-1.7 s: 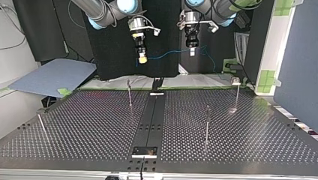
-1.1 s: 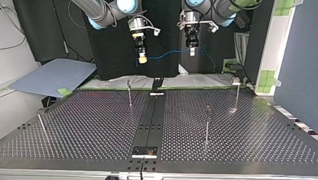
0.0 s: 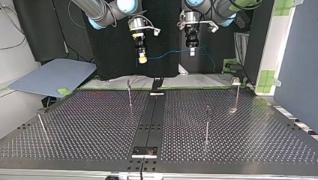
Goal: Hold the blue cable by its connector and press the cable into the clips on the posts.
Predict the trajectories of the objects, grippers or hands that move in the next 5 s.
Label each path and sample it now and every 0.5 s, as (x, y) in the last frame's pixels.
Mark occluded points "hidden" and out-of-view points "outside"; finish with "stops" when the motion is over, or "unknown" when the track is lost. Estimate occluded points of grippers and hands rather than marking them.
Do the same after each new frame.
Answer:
robot's left gripper: (192, 55) (192, 55) (192, 55) (192, 55) (192, 55) (192, 55) (196, 54) (198, 52) (203, 50) (207, 52) (207, 53)
robot's right gripper: (143, 59) (143, 59) (143, 59) (143, 59) (143, 59) (143, 59) (144, 60) (145, 59) (145, 59) (145, 59) (142, 67)

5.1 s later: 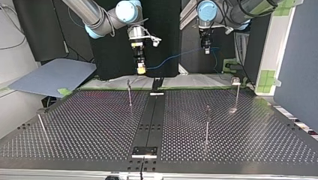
blue cable: (186, 53) (187, 62) (189, 67) (193, 76) (197, 85) (201, 93) (204, 98) (203, 96) (201, 95) stops
robot's left gripper: (208, 53) (211, 58) (209, 71) (208, 84) (213, 92) (219, 100) (223, 107) (223, 102) (216, 99) stops
robot's right gripper: (142, 69) (140, 81) (145, 87) (157, 87) (163, 92) (161, 96) (161, 100) (161, 103) (159, 105) (156, 109) (158, 110)

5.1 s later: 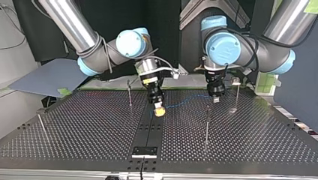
blue cable: (200, 96) (204, 99) (207, 102) (205, 101) (205, 102) (206, 103) (206, 105) (206, 107) (205, 109) (204, 108) (203, 106)
robot's left gripper: (217, 101) (223, 104) (231, 106) (222, 106) (221, 106) (223, 109) (223, 112) (224, 113) (224, 114) (221, 115) (223, 112)
robot's right gripper: (160, 109) (163, 109) (162, 115) (163, 115) (163, 115) (164, 116) (163, 117) (163, 116) stops

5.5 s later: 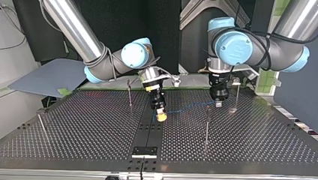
robot's left gripper: (219, 106) (216, 104) (219, 107) (225, 109) (226, 111) (225, 110) (223, 110) (223, 110) (225, 111) (228, 113) (227, 113)

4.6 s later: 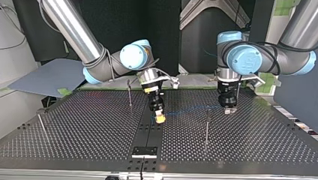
blue cable: (207, 107) (206, 106) (205, 106) (203, 113) (202, 114) stops
robot's left gripper: (228, 113) (227, 114) (226, 122) (226, 127) (228, 131) (228, 131) (228, 125) (223, 118) (224, 114) (222, 110) (218, 107)
robot's right gripper: (160, 116) (160, 117) (157, 118) (151, 122) (146, 125) stops

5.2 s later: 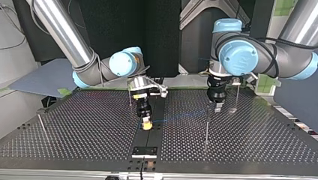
blue cable: (200, 112) (200, 112) (199, 112) (198, 112) (198, 113) (197, 113) (196, 113) (196, 113) (195, 114) stops
robot's left gripper: (215, 106) (213, 105) (212, 105) (208, 105) (202, 107) (200, 106) (199, 106) (197, 107) (194, 114) (192, 125) (195, 127)

